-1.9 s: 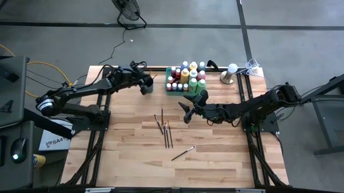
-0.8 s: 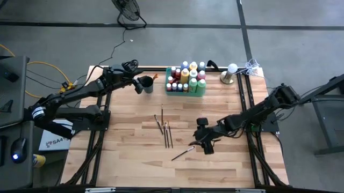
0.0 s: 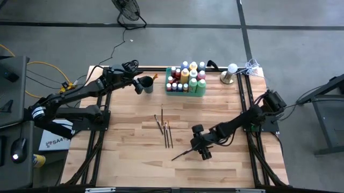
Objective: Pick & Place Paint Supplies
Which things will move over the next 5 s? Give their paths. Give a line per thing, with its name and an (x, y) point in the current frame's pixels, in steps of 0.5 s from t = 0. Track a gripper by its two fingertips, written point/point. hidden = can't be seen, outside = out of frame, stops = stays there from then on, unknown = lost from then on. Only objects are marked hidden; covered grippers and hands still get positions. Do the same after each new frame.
black paintbrush with white tip: (183, 153) (183, 153) (183, 153) (183, 153) (183, 152) (181, 143) (176, 124) (167, 112) (162, 107) stops
robot's left gripper: (143, 71)/(146, 76) (143, 71)/(146, 76) (143, 71)/(146, 76) (142, 72)/(146, 76) (142, 72)/(146, 76) (143, 73)/(146, 77) (145, 74)/(147, 79) (152, 83)/(152, 88) (160, 94)/(158, 100) (162, 95)/(160, 101) (162, 96)/(160, 102)
robot's right gripper: (194, 150)/(192, 143) (196, 149)/(194, 145) (195, 149)/(194, 146) (194, 149)/(194, 146) (194, 147)/(194, 147) (193, 135)/(193, 135) (187, 113)/(187, 113) (175, 102)/(175, 102) (170, 99)/(170, 99) (167, 100)/(167, 100) (166, 100)/(166, 100)

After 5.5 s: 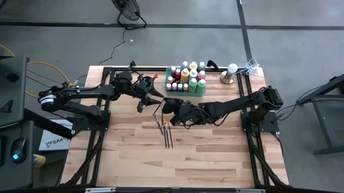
black paintbrush with white tip: (160, 106) (159, 106) (160, 102) (160, 100) (158, 88) (153, 79) (151, 78) (149, 77) (150, 81) stops
robot's left gripper: (164, 97)/(162, 102) (164, 98)/(162, 103) (164, 98)/(163, 100) (163, 99)/(163, 99) (162, 83)/(162, 83) (150, 72)/(150, 72) (147, 68)/(147, 69) (147, 67)/(151, 71) (143, 65)/(149, 71) (141, 67)/(147, 74) (142, 68)/(147, 75)
robot's right gripper: (165, 98)/(165, 98) (164, 97)/(164, 97) (164, 96)/(164, 96) (164, 97)/(163, 96) (175, 88)/(180, 82) (172, 96)/(177, 89) (172, 96)/(178, 90) (171, 101)/(177, 97) (166, 105)/(171, 101) (168, 108)/(173, 105) (194, 107)/(199, 103)

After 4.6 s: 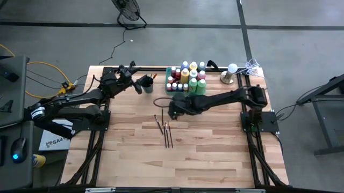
robot's left gripper: (141, 67)/(147, 74) (142, 69)/(148, 75) (143, 69)/(148, 76) (144, 72)/(149, 79) (146, 75)/(150, 82) (148, 87)/(150, 96) (150, 92)/(152, 100) (150, 92)/(152, 100) (149, 93)/(151, 101) (150, 102)/(149, 110) (153, 108)/(150, 116)
robot's right gripper: (174, 106)/(179, 103) (196, 108)/(201, 104) (201, 112)/(203, 108) (205, 113)/(207, 109) (206, 116)/(206, 111) (210, 98)/(214, 94) (211, 97)/(215, 94) (211, 97)/(215, 94) (207, 104)/(210, 100) (206, 111)/(208, 107) (206, 111)/(208, 107)

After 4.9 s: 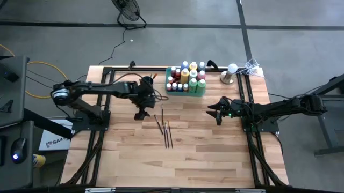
thick black paintbrush: (159, 124) (159, 124) (159, 124) (159, 124) (160, 124) (159, 121) (152, 113) (150, 101) hidden hidden hidden
slim black paintbrush: (162, 115) (162, 115) (162, 115) (162, 115) (163, 114) (164, 112) (163, 105) (162, 99) (161, 96) stops
thin dark paintbrush: (164, 136) (164, 136) (164, 136) (164, 136) (171, 134) (178, 132) stops
dark paintbrush with silver ferrule: (167, 135) (167, 135) (167, 135) (167, 135) (174, 134) (180, 132) stops
thin paintbrush with tan bristles: (170, 135) (170, 135) (170, 135) (170, 135) (177, 134) (183, 134) (187, 135) stops
robot's left gripper: (152, 107)/(150, 115) (155, 111)/(152, 118) (156, 114)/(153, 120) (154, 116)/(152, 120) (152, 118)/(152, 119) (149, 118)/(149, 118) (141, 108)/(141, 108) (139, 85)/(139, 85) (135, 69)/(135, 69) (135, 69)/(135, 69) (138, 69)/(136, 71)

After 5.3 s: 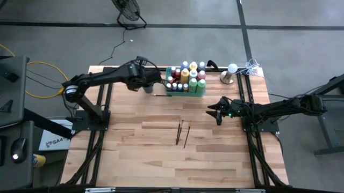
slim black paintbrush: (161, 95) (161, 95) (161, 95) (161, 95) (161, 95) (161, 95) (161, 95) (161, 96) (162, 98) (161, 101) (162, 106)
robot's left gripper: (137, 67)/(136, 70) (145, 89)/(145, 90) (157, 103)/(157, 103) (158, 97)/(158, 97) (157, 95)/(157, 95) (160, 94)/(160, 94) (162, 93)/(162, 93) (161, 94)/(161, 94) (160, 98)/(160, 98) (160, 103)/(160, 103) (159, 106)/(159, 106)

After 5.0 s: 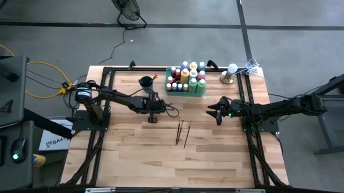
slim black paintbrush: (162, 106) (165, 111) stops
robot's left gripper: (159, 106)/(159, 106) (156, 111)/(156, 114) (154, 114)/(156, 121) (156, 115)/(158, 121) (155, 117)/(157, 124) (152, 119)/(155, 125) (151, 117)/(154, 123) (151, 115)/(155, 121) (153, 115)/(156, 121) stops

